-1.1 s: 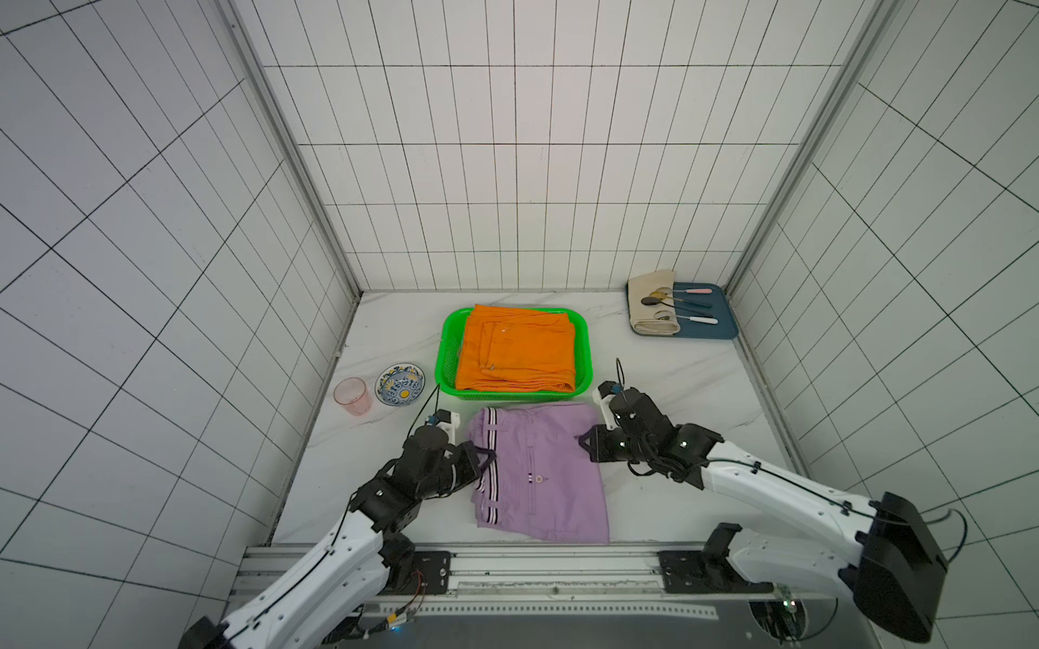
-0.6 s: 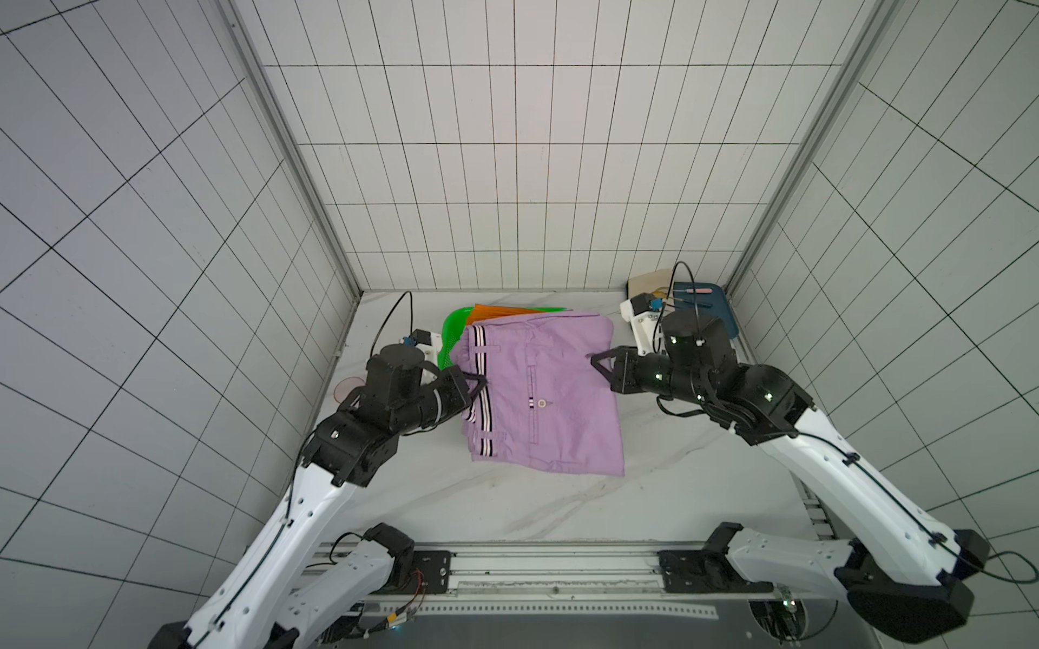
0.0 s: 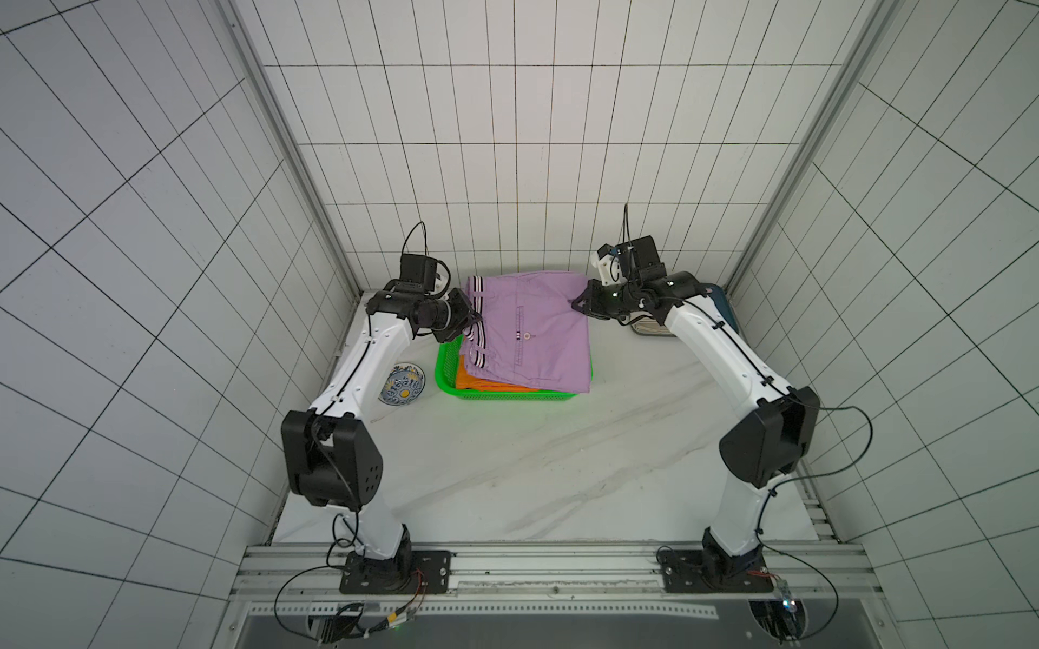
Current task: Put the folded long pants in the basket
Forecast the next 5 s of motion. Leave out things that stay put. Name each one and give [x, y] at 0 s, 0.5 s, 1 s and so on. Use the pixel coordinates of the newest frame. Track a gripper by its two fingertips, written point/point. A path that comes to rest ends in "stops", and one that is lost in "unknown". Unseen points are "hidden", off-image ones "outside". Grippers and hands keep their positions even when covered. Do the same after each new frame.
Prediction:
folded purple pants: [528, 331] [519, 347] stops
robot's left gripper: [477, 319]/[480, 317] [475, 342]/[477, 340] [469, 348]/[478, 338] [458, 333]/[476, 317] [480, 381]/[491, 367] [467, 358]/[479, 340] [480, 333]/[491, 318] [459, 328]/[481, 305] [381, 406]/[419, 386] [369, 401]/[409, 384] [378, 370]/[416, 356]
robot's right gripper: [576, 304]/[578, 305] [563, 333]/[566, 334] [562, 327]/[570, 329] [577, 294]/[592, 296] [541, 373]/[552, 375] [546, 341]/[562, 344] [565, 320]/[578, 324] [584, 290]/[606, 296] [634, 381]/[677, 374] [677, 387]/[720, 393] [690, 377]/[732, 388]

